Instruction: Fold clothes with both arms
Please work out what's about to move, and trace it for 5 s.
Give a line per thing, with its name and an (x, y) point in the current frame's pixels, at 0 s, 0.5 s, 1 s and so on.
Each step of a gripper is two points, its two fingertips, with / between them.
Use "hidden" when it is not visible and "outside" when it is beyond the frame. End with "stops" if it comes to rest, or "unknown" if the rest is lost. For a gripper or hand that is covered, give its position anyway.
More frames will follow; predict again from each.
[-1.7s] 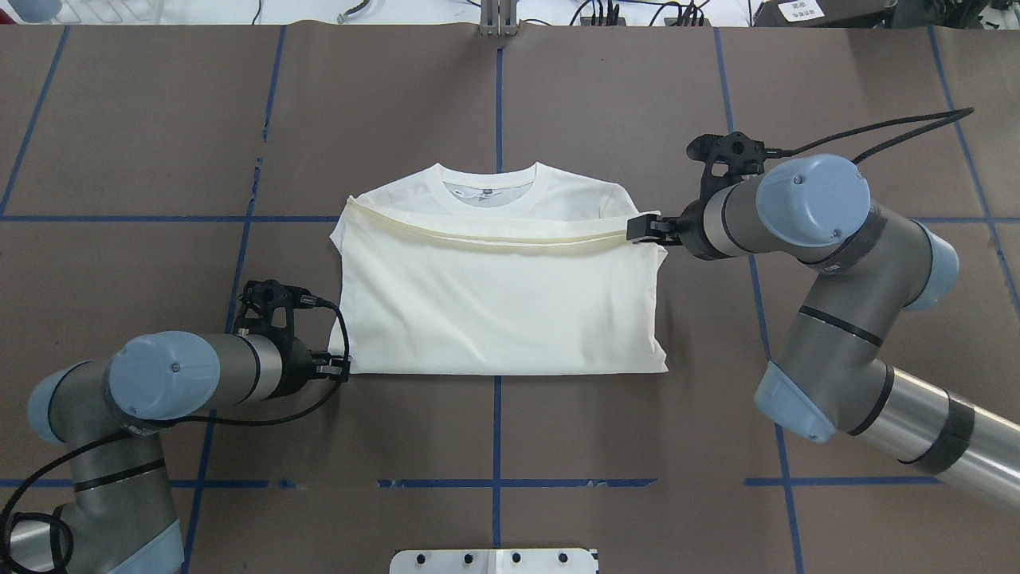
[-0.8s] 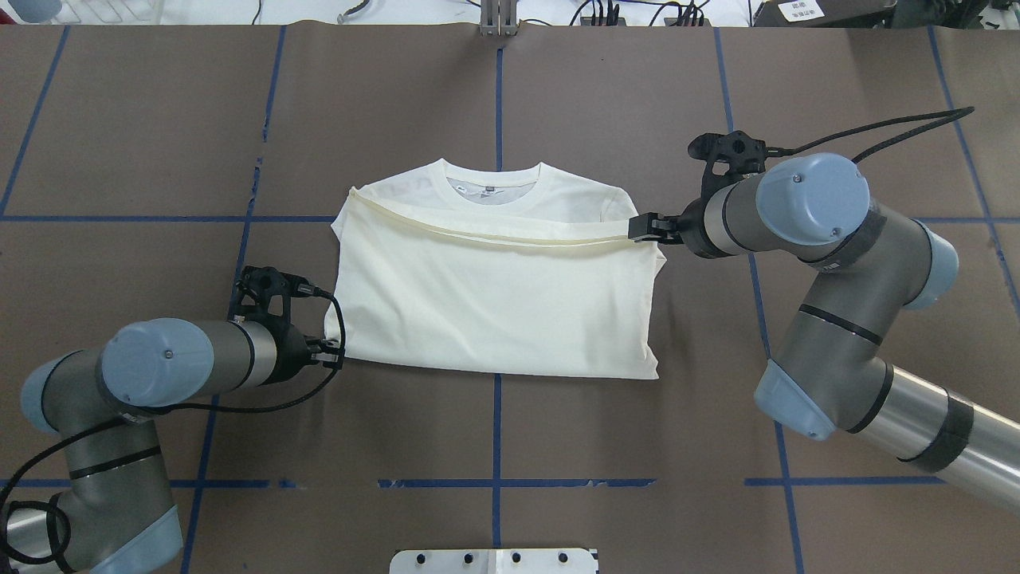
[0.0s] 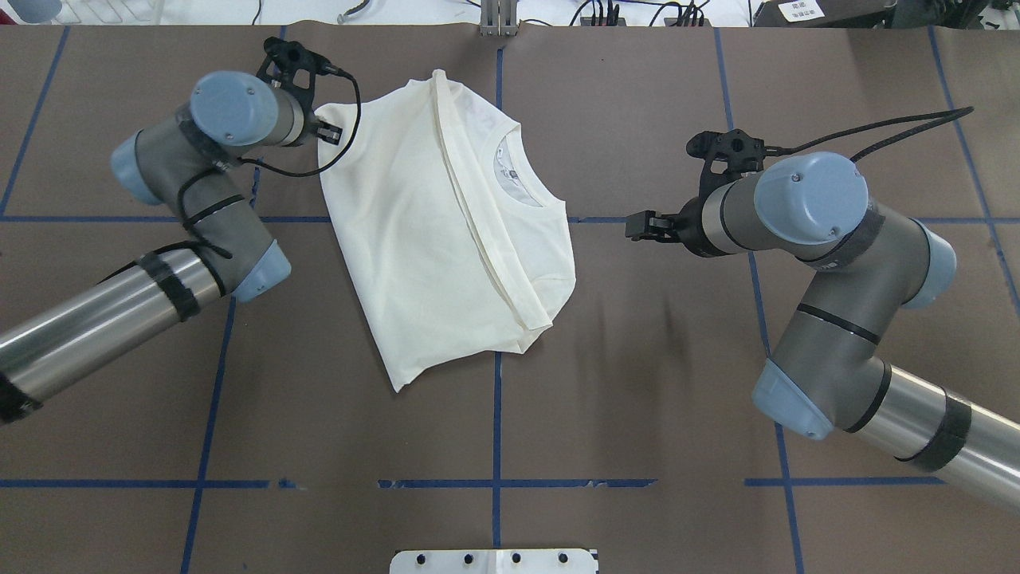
white T-shirt: (440, 228) (435, 219) (430, 210) (429, 207) (429, 207) (429, 207) (431, 207) (470, 251) (511, 295) (520, 305) (521, 306)
robot's left gripper: (313, 127)/(315, 127) (305, 81)/(327, 89) (277, 91)/(326, 109) (276, 94)/(326, 113) (276, 98)/(326, 116) stops
robot's right gripper: (636, 234)/(693, 241) (618, 227)/(675, 235) (542, 202)/(589, 223) (519, 240)/(556, 261) (528, 261)/(558, 277) (530, 269)/(553, 282) (543, 275)/(546, 276) (571, 342)/(572, 343) (622, 398)/(623, 399) (621, 403)/(652, 409) (589, 429)/(652, 418)

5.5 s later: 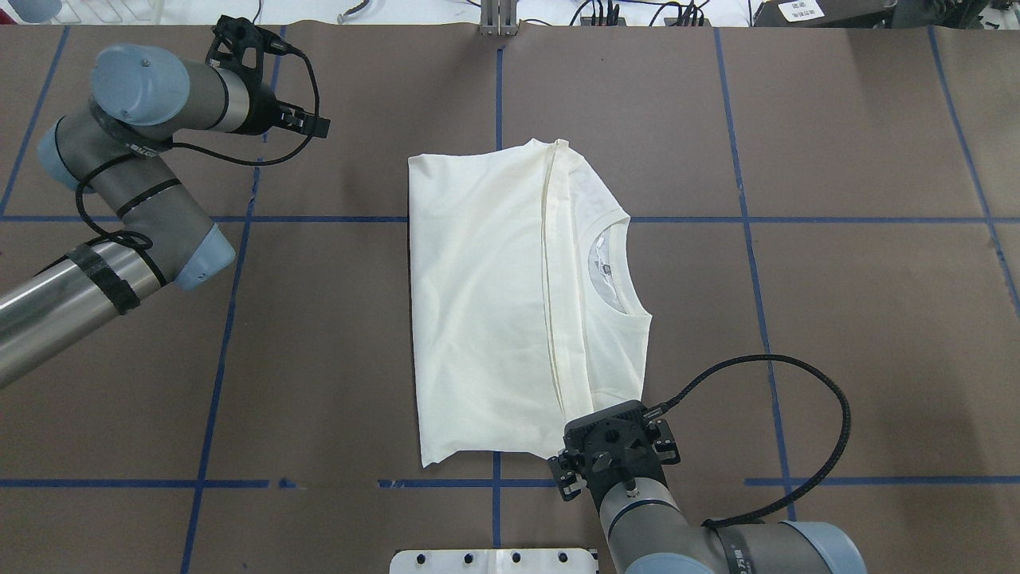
robot's left gripper: (277, 107)/(326, 126) (276, 111)/(325, 130) (274, 113)/(323, 132) (273, 114)/(322, 132) (273, 114)/(322, 133) (276, 117)/(325, 136) (277, 119)/(326, 138) (279, 120)/(327, 139) (297, 129)/(346, 142) (325, 228)/(375, 226) (372, 371)/(425, 355)
robot's right gripper: (570, 440)/(631, 419) (566, 435)/(608, 418) (567, 444)/(602, 428) (572, 443)/(593, 434) (578, 436)/(579, 436) (605, 430)/(606, 429) (634, 431)/(635, 431) (613, 429)/(653, 422) (603, 387)/(666, 388) (657, 366)/(710, 382) (687, 350)/(736, 372)

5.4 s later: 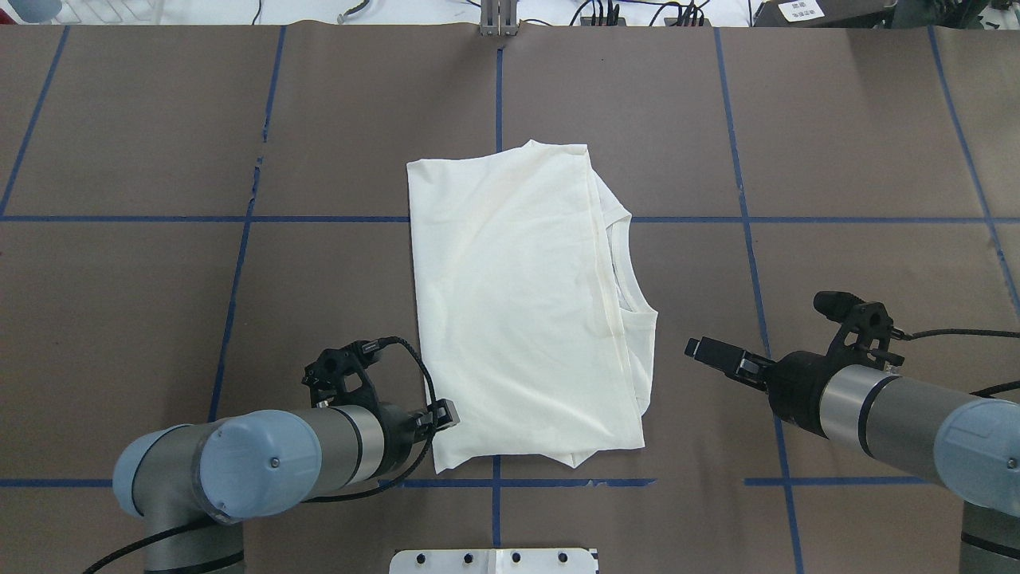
robot's left gripper: (415, 433)/(453, 417) (423, 461)/(455, 446) (427, 460)/(458, 446) (430, 459)/(462, 444) (432, 459)/(462, 445) (437, 464)/(461, 453) (446, 461)/(452, 458) (449, 455)/(452, 454) stops
robot's right gripper: (689, 346)/(739, 369) (691, 346)/(740, 368) (691, 346)/(741, 368) (692, 346)/(741, 368) (693, 345)/(742, 368) (694, 346)/(743, 368) (694, 346)/(743, 368) (682, 342)/(728, 371) (632, 347)/(677, 380) (620, 376)/(669, 407) (618, 389)/(667, 417)

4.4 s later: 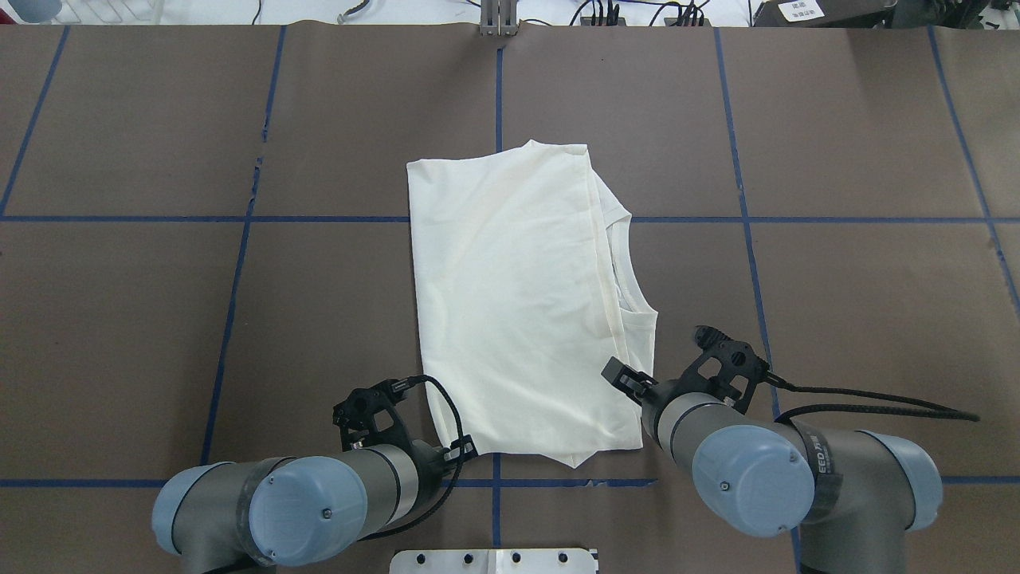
white T-shirt: (526, 306) (526, 306) (526, 306) (526, 306) (526, 306) (525, 307) (525, 307) (517, 324) (520, 393) (520, 392) (513, 363)
robot's left gripper: (455, 457)/(458, 455) (456, 460)/(459, 459) (456, 460)/(459, 459) (454, 461)/(457, 460) (454, 461)/(457, 460) (456, 461)/(459, 459) (458, 461)/(461, 460) (454, 467)/(457, 466) (419, 490)/(423, 489) (412, 467)/(416, 466) (423, 361)/(426, 360)
robot's right gripper: (619, 370)/(668, 401) (620, 388)/(669, 416) (609, 389)/(657, 415) (616, 391)/(665, 416) (620, 394)/(649, 409) (627, 398)/(635, 402) (629, 396)/(630, 397) (618, 396)/(620, 397) (633, 459)/(635, 460) (629, 445)/(631, 446) (616, 357)/(618, 358)

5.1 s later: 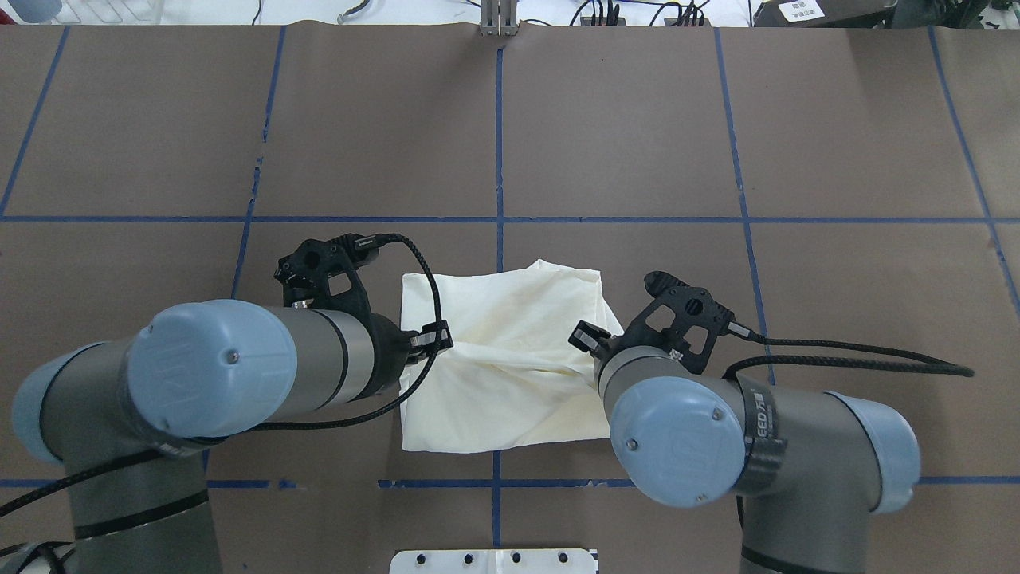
white T-shirt: (512, 359) (521, 343) (528, 337) (529, 335) (529, 335) (529, 335) (529, 335) (535, 328) (543, 319) (548, 312) (548, 312)
robot's left gripper: (424, 350)/(428, 349) (432, 313)/(435, 312) (437, 312)/(440, 311) (431, 310)/(445, 308) (377, 264)/(437, 266) (369, 256)/(431, 259) (370, 256)/(431, 260) (370, 257)/(432, 260) (389, 259)/(447, 263) (425, 296)/(473, 307) (452, 343)/(497, 354)
robot's right gripper: (614, 346)/(616, 347) (608, 301)/(609, 302) (605, 294)/(606, 295) (590, 282)/(606, 288) (547, 263)/(604, 276) (526, 309)/(586, 313) (548, 310)/(605, 305) (598, 234)/(653, 232) (595, 179)/(650, 183) (596, 166)/(653, 171) (599, 166)/(655, 172)

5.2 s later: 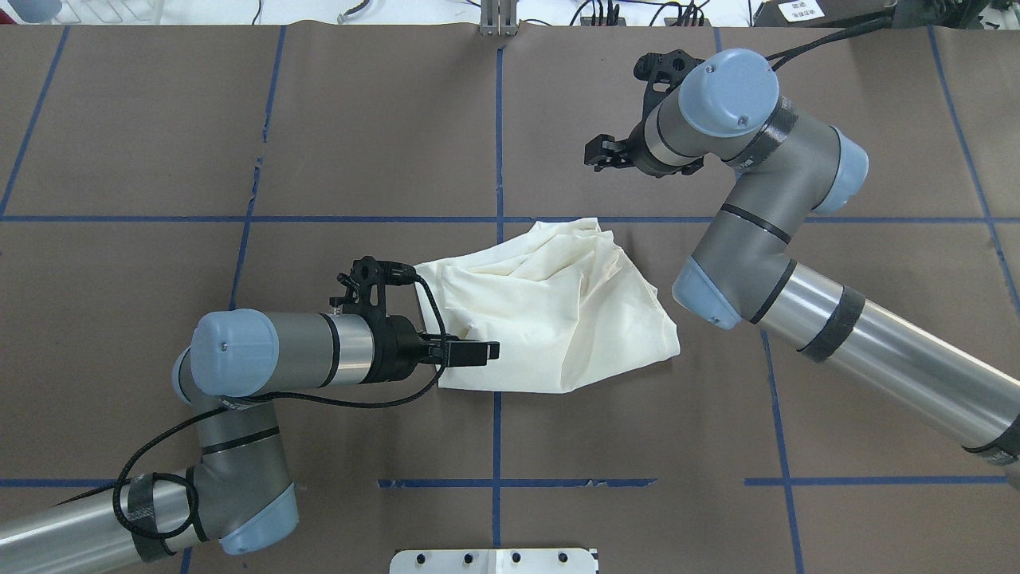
robot's left gripper: (453, 341)/(498, 350) (454, 339)/(497, 337) (474, 374)/(516, 370) (487, 408)/(527, 406) (477, 426)/(515, 431) (464, 390)/(502, 385) (440, 342)/(477, 327) (436, 311)/(473, 296) (435, 312)/(470, 297) (451, 305)/(460, 301) (426, 255)/(426, 255)

